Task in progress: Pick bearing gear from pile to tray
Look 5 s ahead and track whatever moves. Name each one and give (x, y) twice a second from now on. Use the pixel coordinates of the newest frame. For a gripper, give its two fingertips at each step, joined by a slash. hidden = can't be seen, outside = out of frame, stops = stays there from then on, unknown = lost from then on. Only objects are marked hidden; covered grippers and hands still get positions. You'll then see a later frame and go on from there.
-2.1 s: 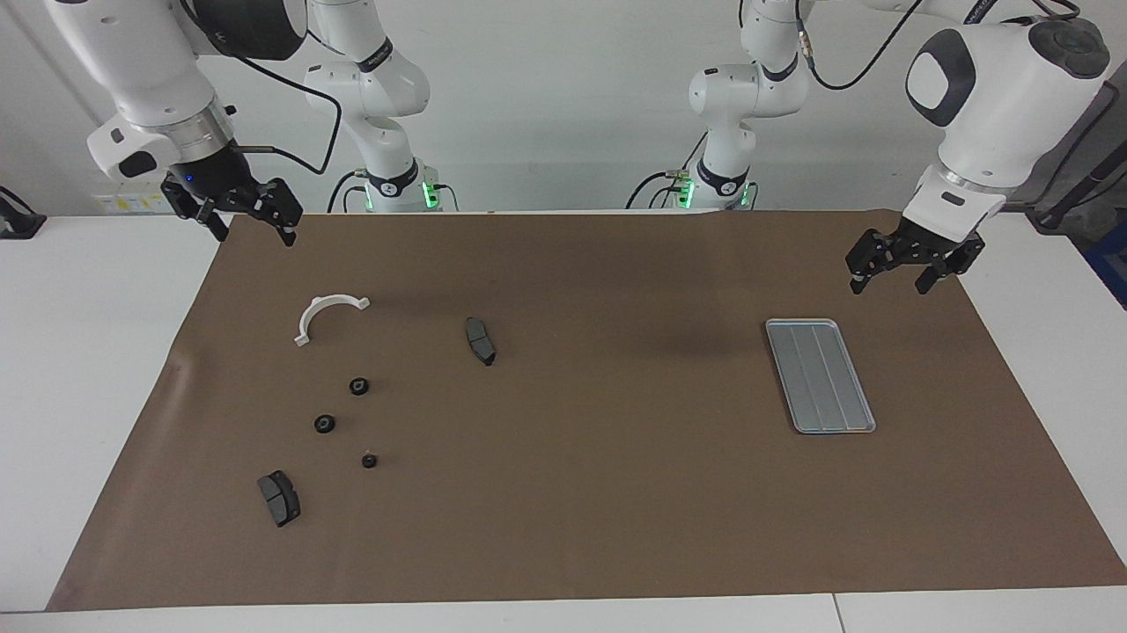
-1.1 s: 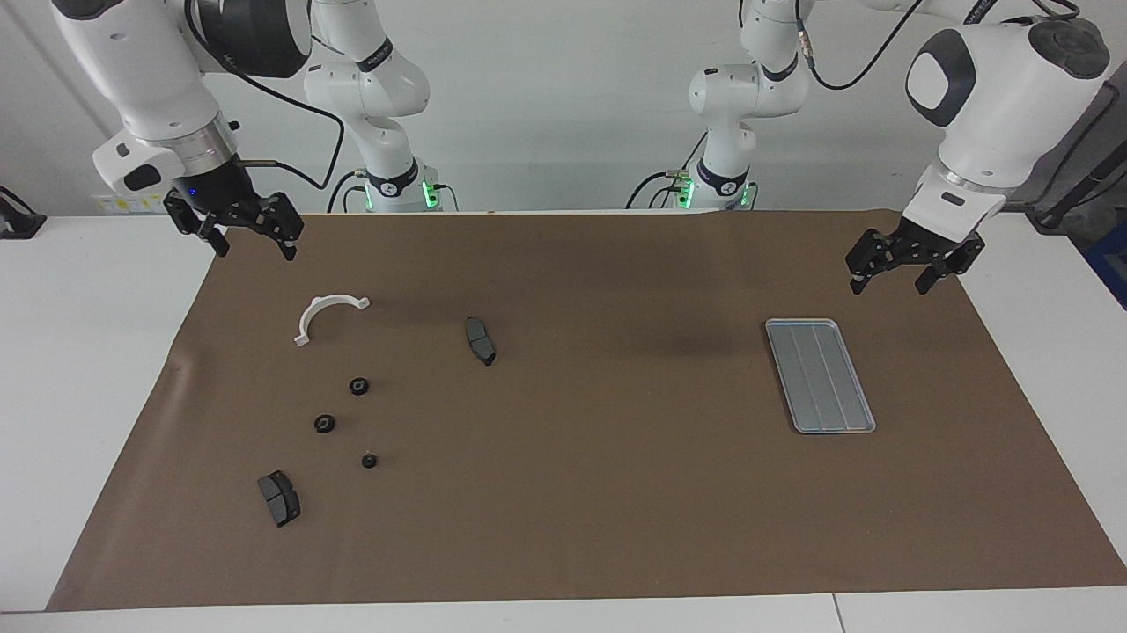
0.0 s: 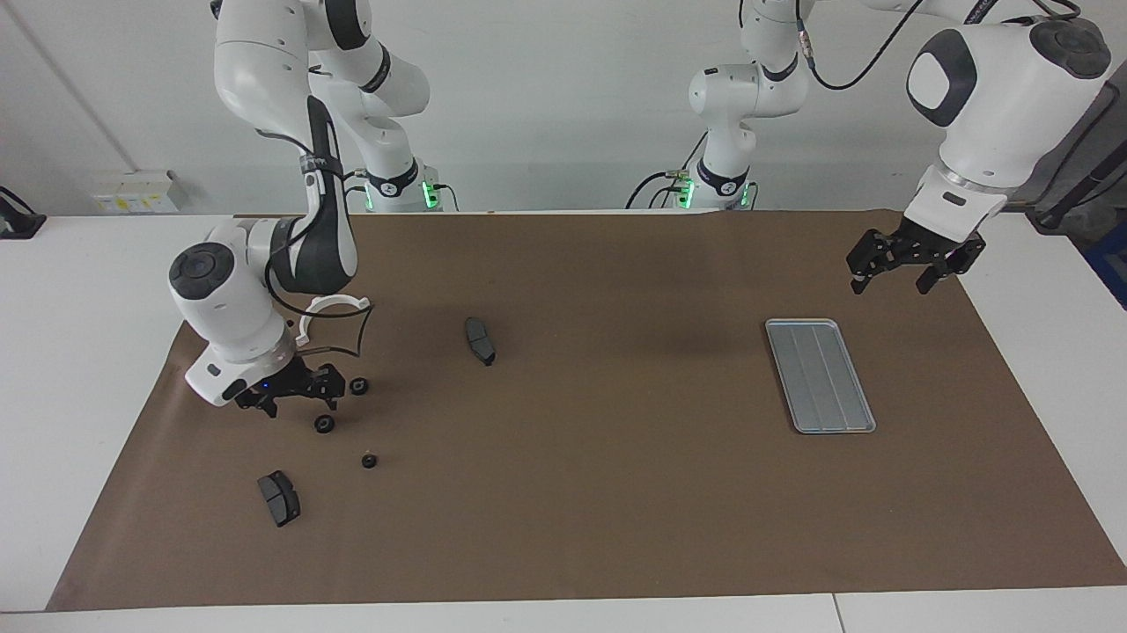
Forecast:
black bearing gear: (324, 424) (324, 424) (324, 424) (324, 424) (324, 424) (322, 418) (414, 378) (538, 362) (595, 357) stops
robot's right gripper: (275, 413)/(331, 406) (291, 424)/(343, 417) (305, 426)/(339, 421) (305, 425)/(339, 421) (316, 425)/(335, 422) (312, 416)/(331, 416) (398, 377)/(418, 379) (528, 361)/(547, 364) (591, 357)/(608, 361) (593, 354)/(615, 359) (554, 353)/(601, 365)

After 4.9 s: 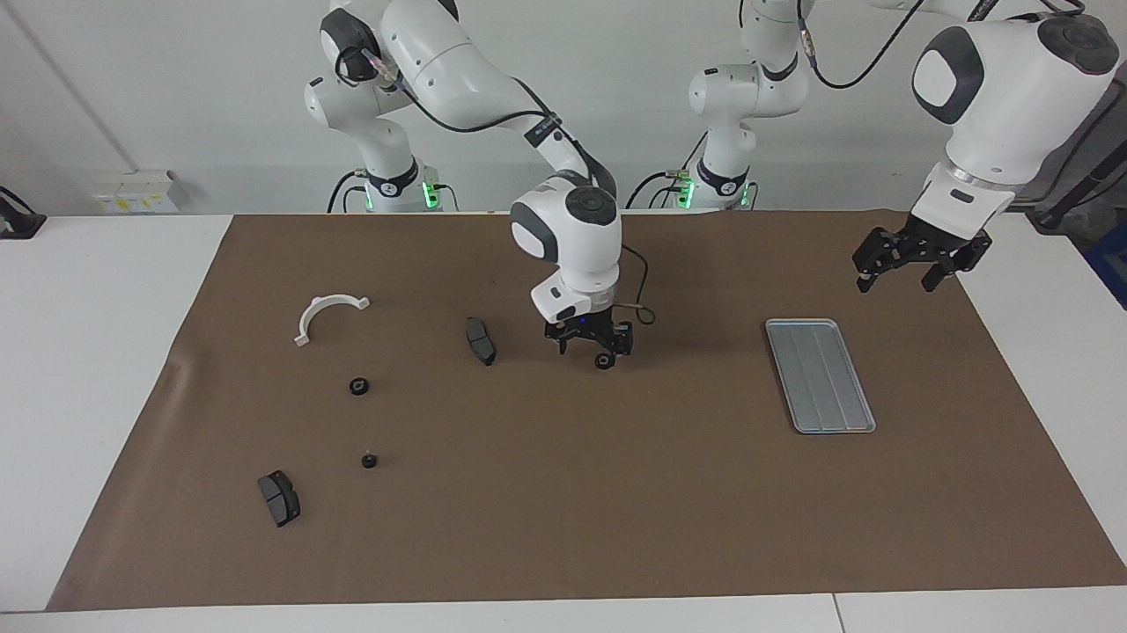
black bearing gear: (359, 385) (359, 385) (359, 385) (359, 385) (359, 385) (359, 385) (359, 385) (359, 385) (354, 383) (362, 365) (411, 360)
robot's left gripper: (867, 287)/(927, 285) (865, 281)/(925, 280) (786, 290)/(840, 280) (679, 304)/(732, 296) (625, 326)/(675, 321) (582, 362)/(628, 357) (576, 362)/(622, 358) (581, 365)/(618, 361) (581, 363)/(610, 360) stops
robot's right gripper: (567, 353)/(613, 363) (436, 357)/(490, 365) (337, 384)/(392, 372) (321, 391)/(370, 374) (335, 389)/(379, 373) (345, 389)/(373, 378) (344, 388)/(372, 378) (348, 386)/(366, 380) (345, 383)/(363, 379) (353, 361)/(373, 359) (426, 351)/(444, 352)

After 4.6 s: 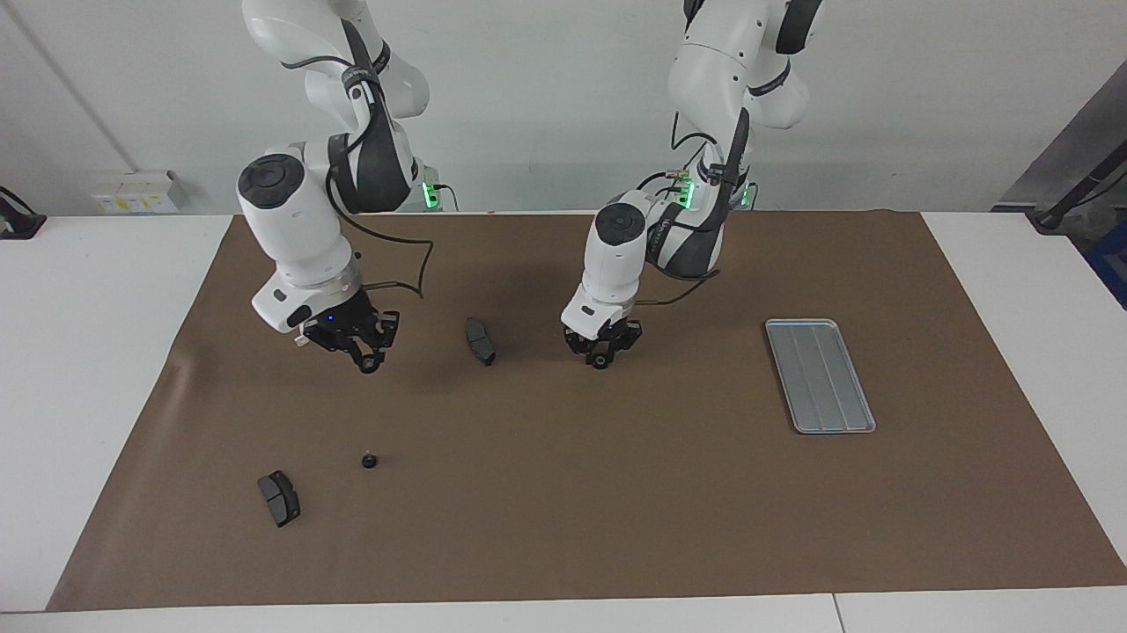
black bearing gear: (600, 360) (616, 371) (633, 382) (768, 392) (827, 387) (817, 390) stops
black bearing gear: (368, 364) (417, 360) (465, 355) (535, 357) (597, 360) (597, 371) stops
robot's left gripper: (586, 361)/(607, 359) (589, 361)/(606, 359) (626, 382)/(643, 379) (784, 395)/(801, 392) (819, 384)/(836, 382) (804, 384)/(840, 382) (733, 388)/(780, 385) (628, 380)/(675, 376) (587, 375)/(634, 374) (577, 370)/(620, 370) (579, 371)/(614, 371)
robot's right gripper: (360, 360)/(380, 358) (429, 351)/(448, 351) (457, 351)/(475, 352) (535, 351)/(552, 352) (596, 361)/(612, 363) (578, 366)/(614, 373) (465, 390)/(516, 402) (345, 434)/(400, 435) (340, 448)/(393, 446) (336, 458)/(389, 456) (350, 462)/(381, 460)

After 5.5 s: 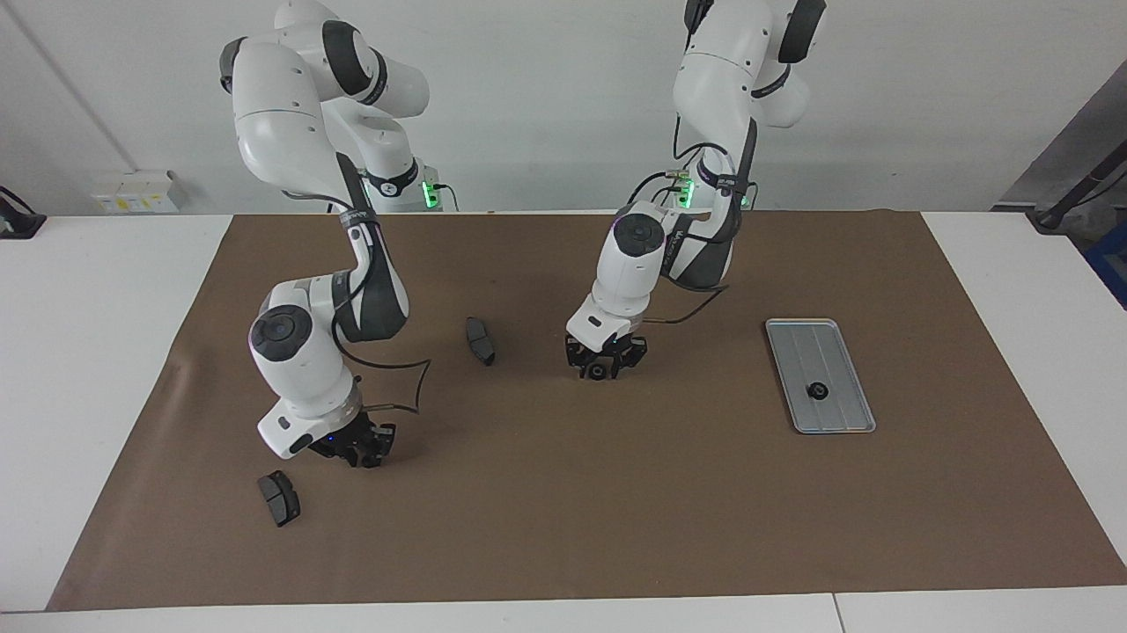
black bearing gear: (597, 371) (597, 371) (600, 372) (600, 373) (661, 389) (743, 398) (827, 382) (840, 366) stops
small black bearing gear: (368, 461) (368, 461) (368, 461) (365, 459) (377, 425) (425, 392) (541, 377) (602, 375) stops
robot's left gripper: (581, 375)/(611, 376) (583, 376)/(608, 377) (589, 378)/(608, 378) (590, 378)/(607, 378) (605, 384)/(622, 383) (748, 406)/(765, 403) (837, 380)/(854, 380) (835, 369)/(852, 370) (829, 367)/(851, 369) (811, 369)/(857, 371) (705, 374)/(748, 374)
robot's right gripper: (354, 463)/(376, 462) (356, 463)/(378, 462) (359, 463)/(373, 462) (358, 460)/(372, 459) (344, 432)/(359, 432) (415, 391)/(429, 392) (550, 374)/(564, 375) (598, 378)/(610, 379) (595, 378)/(610, 379) (532, 385)/(582, 393) (383, 387)/(440, 399)

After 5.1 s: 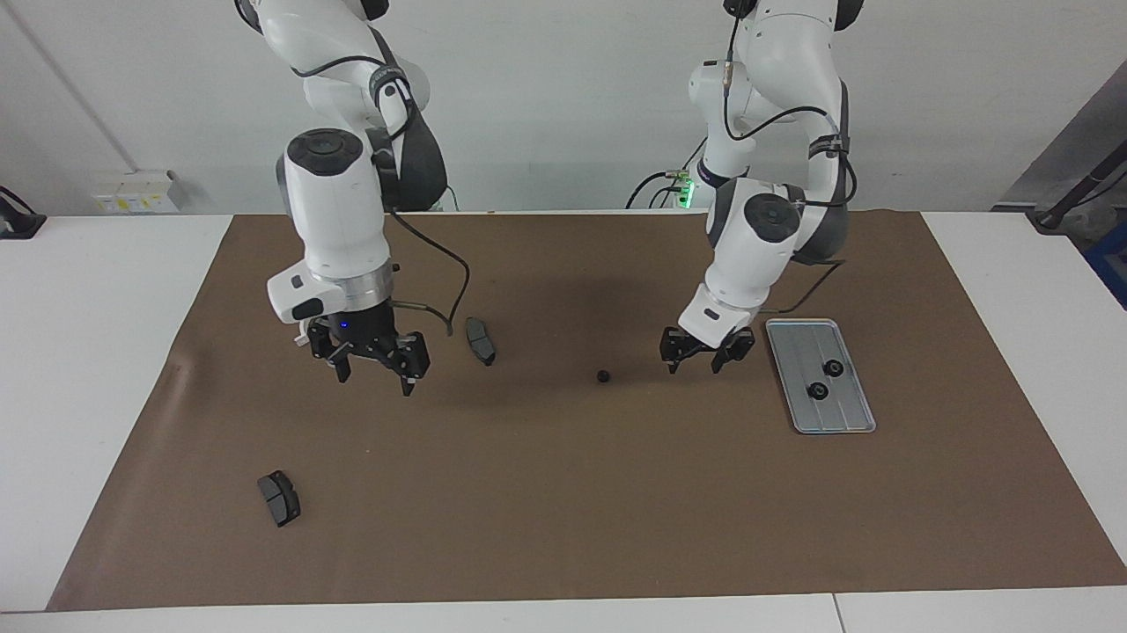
small black bearing gear: (602, 376) (602, 376) (602, 376) (602, 376) (602, 376) (599, 376) (616, 383) (705, 388) (774, 369) (793, 344) (786, 351)
robot's left gripper: (677, 371)/(718, 370) (608, 374)/(643, 374) (588, 374)/(623, 375) (583, 372)/(616, 373) (583, 371)/(610, 372) (592, 373)/(603, 373) (599, 375)/(609, 375) (702, 396)/(713, 394) (794, 357)/(805, 358) (789, 338)/(801, 340) (794, 339)/(839, 346)
robot's right gripper: (352, 380)/(411, 393) (279, 325)/(340, 338) (208, 276)/(272, 288) (197, 232)/(261, 240) (208, 230)/(273, 236) (219, 226)/(283, 229) (222, 231)/(287, 236) stops

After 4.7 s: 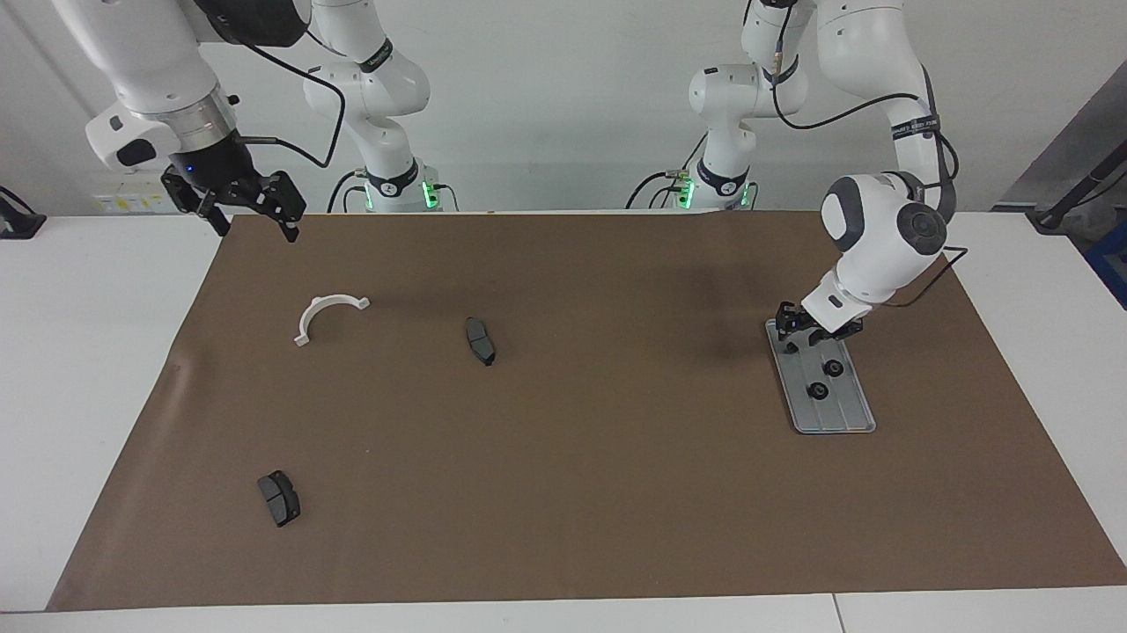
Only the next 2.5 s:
robot's left gripper: (784, 338)/(810, 342) (811, 326)/(861, 332) (857, 258)/(916, 261) (866, 251)/(929, 254) (868, 261)/(932, 264) (866, 261)/(930, 264)

